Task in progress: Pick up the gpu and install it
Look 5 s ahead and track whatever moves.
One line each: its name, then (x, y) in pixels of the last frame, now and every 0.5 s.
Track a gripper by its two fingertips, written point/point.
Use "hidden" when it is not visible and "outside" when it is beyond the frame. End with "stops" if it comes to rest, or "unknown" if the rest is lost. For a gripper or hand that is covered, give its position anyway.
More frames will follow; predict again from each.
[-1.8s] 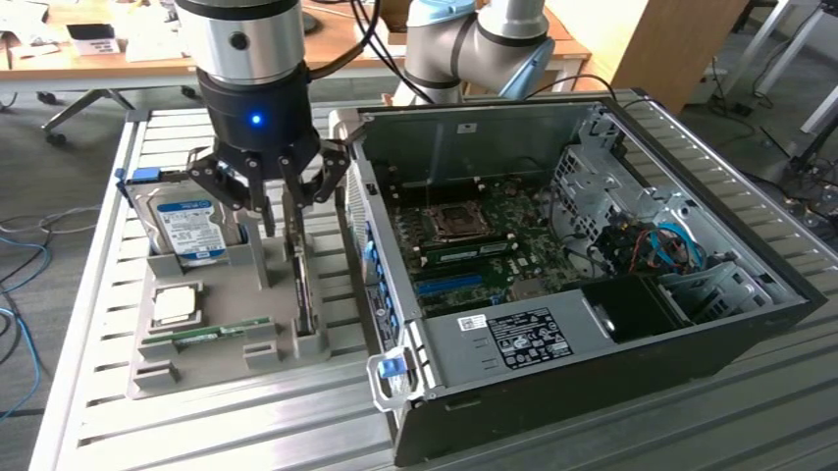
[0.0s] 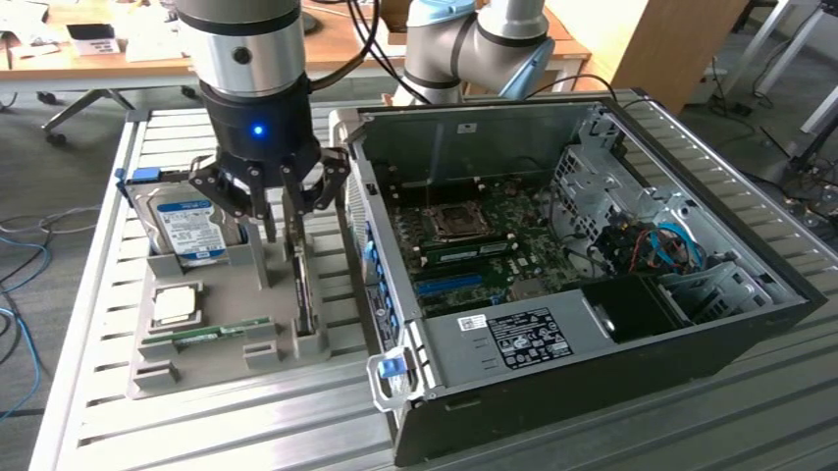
gripper: (300, 235)/(273, 237) (301, 236)/(274, 239) (302, 239)/(276, 242) (303, 241)/(277, 244) (305, 245)/(279, 248) (306, 250)/(280, 252) (306, 255)/(281, 258) (306, 258)/(282, 261) stops

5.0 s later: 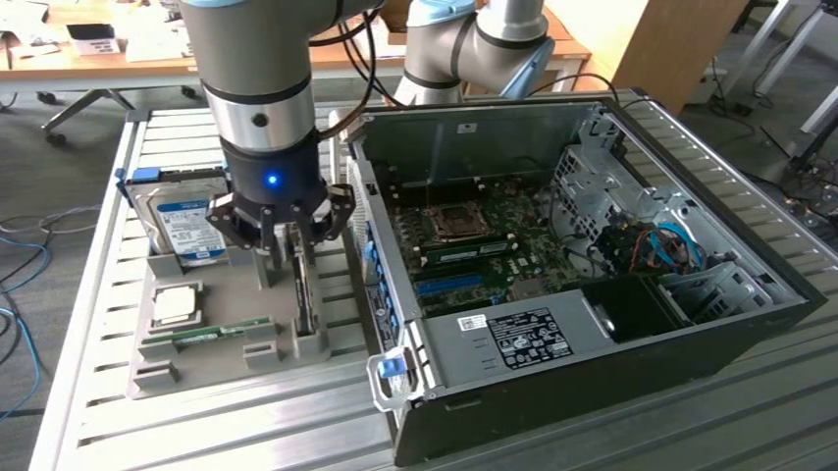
gripper: (310, 261)/(279, 264) (311, 266)/(280, 269) (312, 270)/(281, 273) (312, 270)/(282, 274) (314, 271)/(284, 275) (314, 274)/(285, 277) stops

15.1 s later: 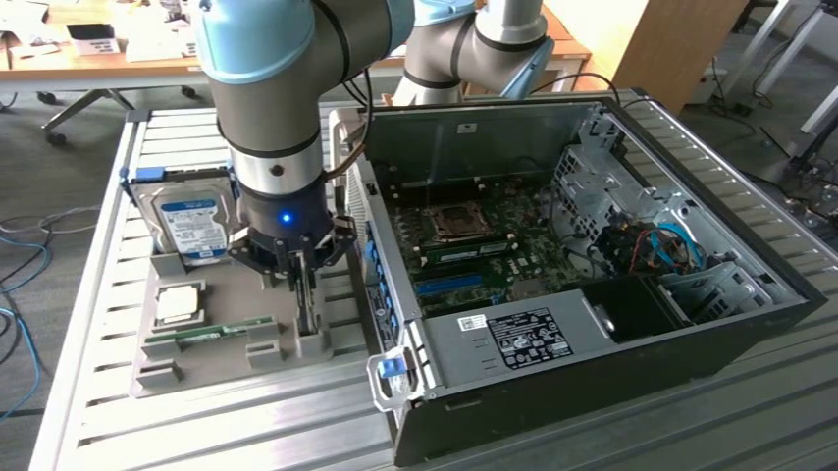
graphics card: (302, 275) (302, 275) (302, 274) (302, 273) (302, 270) (302, 266) (301, 261) (299, 254) (297, 246) (296, 238) (295, 234)
gripper: (310, 285)/(296, 287) (310, 284)/(295, 286) (310, 284)/(295, 287) (310, 283)/(295, 285) (309, 278)/(294, 281) (308, 273)/(293, 275) (308, 267)/(292, 269) (307, 259)/(291, 261) (305, 249)/(289, 251) (304, 240)/(288, 243) (304, 235)/(287, 237)

